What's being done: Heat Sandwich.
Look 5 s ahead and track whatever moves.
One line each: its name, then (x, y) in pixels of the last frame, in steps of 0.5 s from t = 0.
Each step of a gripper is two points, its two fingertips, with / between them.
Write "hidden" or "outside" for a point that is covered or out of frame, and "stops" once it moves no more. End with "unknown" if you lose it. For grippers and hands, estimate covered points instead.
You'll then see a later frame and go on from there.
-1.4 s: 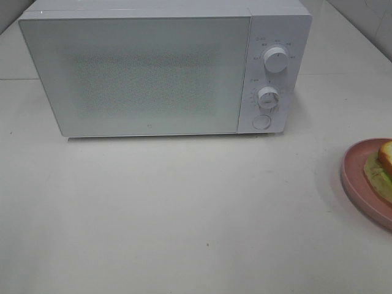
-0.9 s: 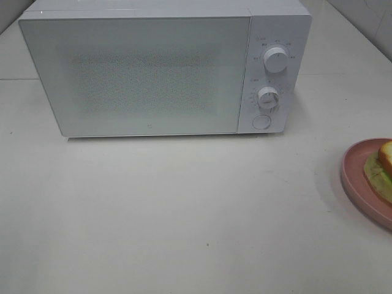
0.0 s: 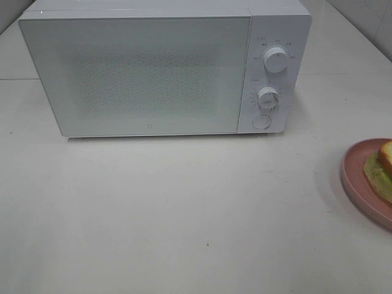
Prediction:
black robot gripper: outside outside outside outside outside outside (298, 130)/(302, 124) (281, 141)/(285, 135) (282, 133)/(286, 127) (299, 122)/(297, 116) (300, 143)/(299, 137)

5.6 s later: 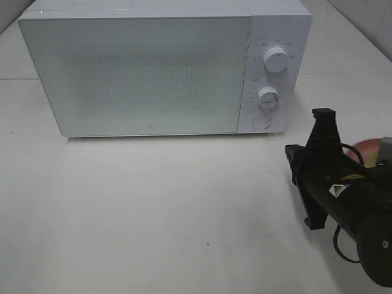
white microwave door: (141, 76) (141, 76) (141, 76) (141, 76) (141, 76) (141, 76) (139, 82) (122, 113) (97, 133) (82, 143) (82, 143)
black robot gripper: (290, 153)/(288, 148) (266, 138)/(265, 134) (266, 129)/(266, 124) (261, 125)/(261, 121) (261, 124)/(261, 120) (260, 123)/(260, 119) (259, 123)/(259, 119) (258, 124)/(258, 119) (258, 124)/(258, 120) (260, 126)/(260, 122) (263, 136)/(262, 131)

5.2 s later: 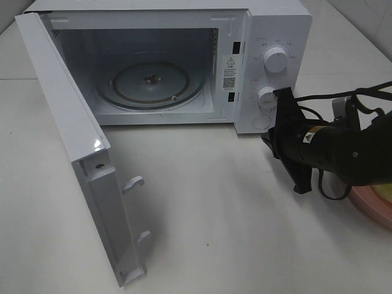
black robot gripper: (265, 140)/(263, 135) (294, 166)/(295, 159) (323, 191)/(327, 183) (346, 196)/(352, 185) (354, 181)/(362, 168) (353, 183)/(366, 167) (352, 184)/(370, 167) (347, 192)/(370, 172) (337, 206)/(370, 186) (336, 211)/(373, 194) (350, 206)/(363, 196)

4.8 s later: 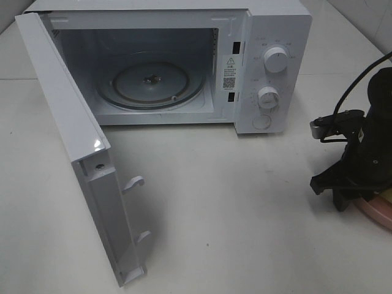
pink plate with sandwich: (391, 184) (391, 185) (391, 185) (391, 185) (391, 179) hidden hidden hidden (367, 189) (349, 181) (323, 159)
black robot gripper: (342, 209)/(367, 195) (354, 204)/(361, 196) (357, 205)/(364, 197) (365, 207)/(372, 198) (376, 207)/(382, 197) (382, 202)/(388, 192) (376, 201)/(381, 192) (358, 211)/(363, 202) (340, 222)/(344, 212) (324, 217)/(327, 207) (314, 192)/(316, 182)

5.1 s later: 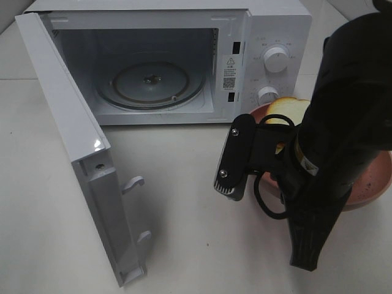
pink plate with sandwich: (317, 154) (270, 147) (242, 147) (219, 152) (203, 144) (201, 136) (196, 128) (183, 121) (169, 114) (159, 106) (156, 94)
black robot gripper: (312, 187)/(314, 176) (286, 173)/(289, 162) (266, 169)/(269, 158) (251, 171)/(254, 160) (241, 161)/(244, 150) (237, 152)/(240, 141) (231, 143)/(233, 132) (213, 135)/(216, 124) (196, 126)/(198, 116) (181, 118)/(183, 108) (174, 105)/(175, 97)

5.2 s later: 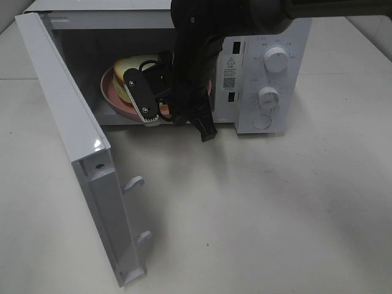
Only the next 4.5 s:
pink plate with sandwich: (156, 89) (153, 80) (149, 77) stops
black robot gripper: (171, 101)/(173, 92) (166, 93)/(167, 85) (160, 90)/(161, 82) (157, 90)/(158, 82) (157, 96)/(158, 81) (157, 100)/(158, 78) (158, 102)/(159, 77) (165, 105)/(167, 79) (172, 108)/(175, 80) (180, 111)/(184, 82)

